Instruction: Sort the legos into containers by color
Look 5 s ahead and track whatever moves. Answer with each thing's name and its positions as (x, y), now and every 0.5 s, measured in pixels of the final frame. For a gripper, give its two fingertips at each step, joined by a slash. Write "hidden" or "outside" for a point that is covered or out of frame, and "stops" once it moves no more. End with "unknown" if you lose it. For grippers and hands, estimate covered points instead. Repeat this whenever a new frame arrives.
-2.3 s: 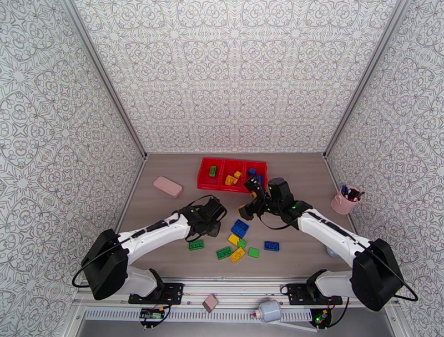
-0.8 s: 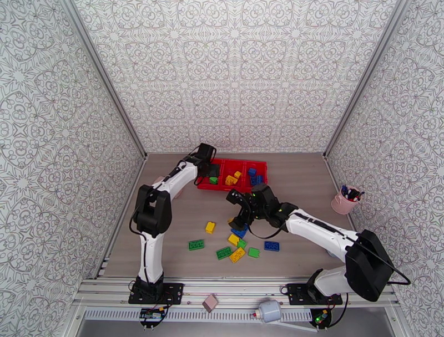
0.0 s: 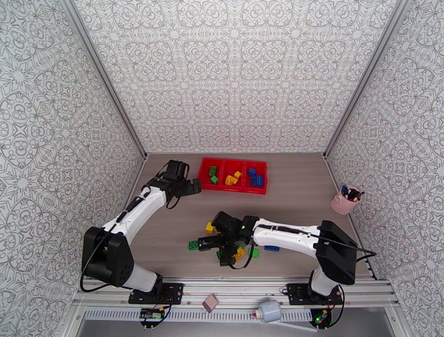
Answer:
long green lego brick: (223, 253) (223, 253) (223, 253) hidden (222, 224) (227, 187) (219, 183) (211, 179) (207, 178) stops
left gripper: (199, 191)/(198, 182) (199, 191)/(198, 182) (201, 191)/(199, 182) (201, 191)/(200, 182) (200, 192)/(197, 181) (206, 198)/(191, 176) (207, 201)/(194, 179) (209, 204)/(196, 183) (211, 211)/(201, 192) (211, 231)/(210, 221) (208, 241)/(207, 232)
right gripper: (225, 263)/(203, 246) (225, 261)/(205, 250) (225, 259)/(215, 250) (224, 253)/(220, 244) (223, 229)/(220, 219) (226, 193)/(230, 180) (219, 185)/(223, 170) (211, 178)/(217, 160) (210, 174)/(217, 154) (221, 186)/(229, 166) (225, 196)/(230, 176)

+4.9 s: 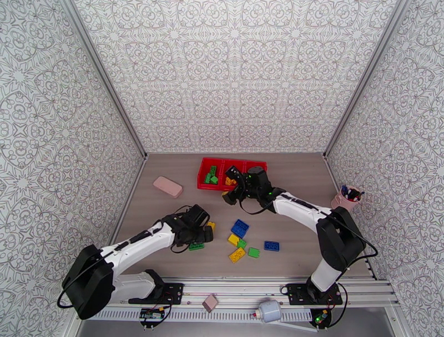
long green lego brick: (196, 245) hidden hidden hidden hidden hidden hidden hidden (212, 177) stops
left gripper: (209, 240)/(208, 231) (203, 245)/(202, 238) (203, 233)/(203, 226) (208, 208)/(207, 201) (213, 186)/(212, 179) (216, 175)/(215, 169) (217, 176)/(217, 169) (222, 195)/(220, 180) (228, 223)/(225, 198) (230, 235)/(229, 212) (231, 235)/(230, 212)
right gripper: (225, 196)/(230, 175) (225, 196)/(230, 176) (226, 196)/(232, 176) (228, 196)/(234, 176) (228, 195)/(234, 175) (228, 195)/(235, 174) (232, 197)/(239, 177) (244, 212)/(248, 196) (260, 234)/(260, 224) (264, 248)/(263, 237) (268, 250)/(267, 241)

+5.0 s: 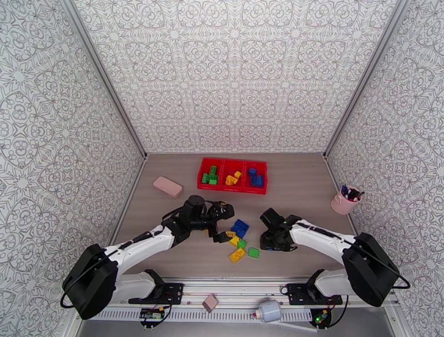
blue lego brick: (271, 246) hidden hidden hidden hidden (257, 180) hidden (257, 180) (257, 180) (257, 180) hidden
left gripper: (231, 235)/(230, 212) (233, 230)/(229, 207) (235, 219)/(227, 197) (236, 215)/(226, 195) (235, 214)/(224, 193) (231, 214)/(219, 192) (222, 217)/(212, 195) (217, 227)/(214, 215) (212, 231)/(213, 224) (213, 225)/(214, 218) (223, 192)/(224, 185)
right gripper: (268, 250)/(267, 241) (264, 240)/(264, 232) (254, 210)/(254, 202) (248, 185)/(250, 177) (250, 173)/(253, 164) (248, 177)/(256, 158) (248, 186)/(259, 165) (247, 191)/(257, 169) (246, 194)/(256, 171) (246, 193)/(255, 170) (241, 196)/(253, 175)

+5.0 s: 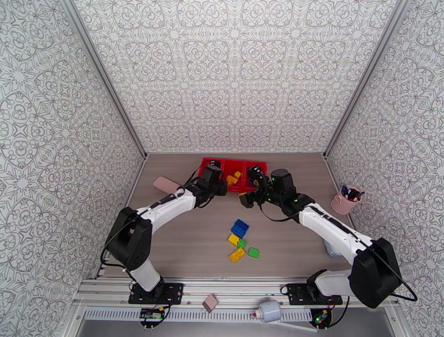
left gripper: (223, 192)/(224, 185) (229, 177)/(230, 171) (231, 173)/(232, 166) (230, 184)/(230, 173) (226, 206)/(223, 191) (222, 228)/(216, 208) (220, 237)/(214, 216) (221, 239)/(215, 217) (224, 237)/(216, 215) (229, 230)/(219, 210) (233, 227)/(222, 206)
right gripper: (241, 196)/(253, 175) (241, 193)/(253, 173) (241, 192)/(253, 172) (240, 198)/(250, 178) (237, 209)/(243, 189) (234, 220)/(236, 199) (234, 226)/(237, 209) (238, 227)/(242, 217) (241, 218)/(246, 211) (247, 194)/(251, 186) (251, 178)/(255, 170)

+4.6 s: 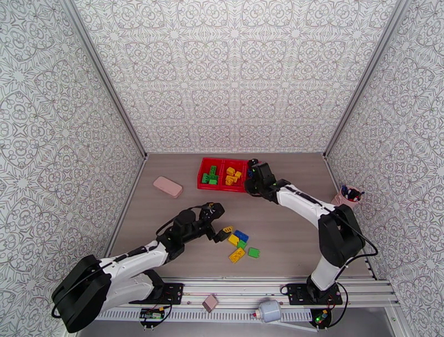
left gripper: (230, 229)/(220, 209) (233, 226)/(222, 206) (233, 225)/(221, 205) (230, 232)/(223, 211) (225, 239)/(221, 217) stops
right gripper: (248, 189)/(252, 181) (252, 175)/(256, 167) (250, 172)/(255, 161) (248, 182)/(255, 161) (241, 209)/(245, 185) (238, 229)/(238, 206) (239, 231)/(241, 213) (241, 233)/(244, 220) (243, 234)/(248, 227) (245, 232)/(249, 225) (248, 212)/(253, 204)

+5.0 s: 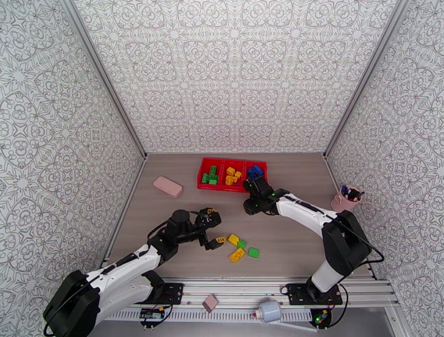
yellow lego brick: (234, 240) (234, 240) (234, 240) (234, 240) (234, 240) (234, 240) (234, 240) (233, 233) (233, 214) (235, 181) (235, 168)
left gripper: (223, 239)/(218, 218) (224, 239)/(220, 218) (225, 238)/(223, 217) (226, 241)/(229, 221) (228, 248)/(240, 233) (230, 250)/(245, 239) (230, 246)/(240, 238) (230, 236)/(237, 229) (230, 219)/(236, 209) (234, 186)/(235, 175) (236, 173)/(235, 162)
right gripper: (248, 212)/(253, 204) (248, 197)/(254, 185) (248, 183)/(255, 167) (250, 178)/(258, 159) (254, 188)/(264, 167) (256, 193)/(267, 171) (258, 194)/(268, 172) (257, 194)/(268, 172) (255, 195)/(267, 172) (251, 196)/(263, 173) (251, 197)/(263, 174)

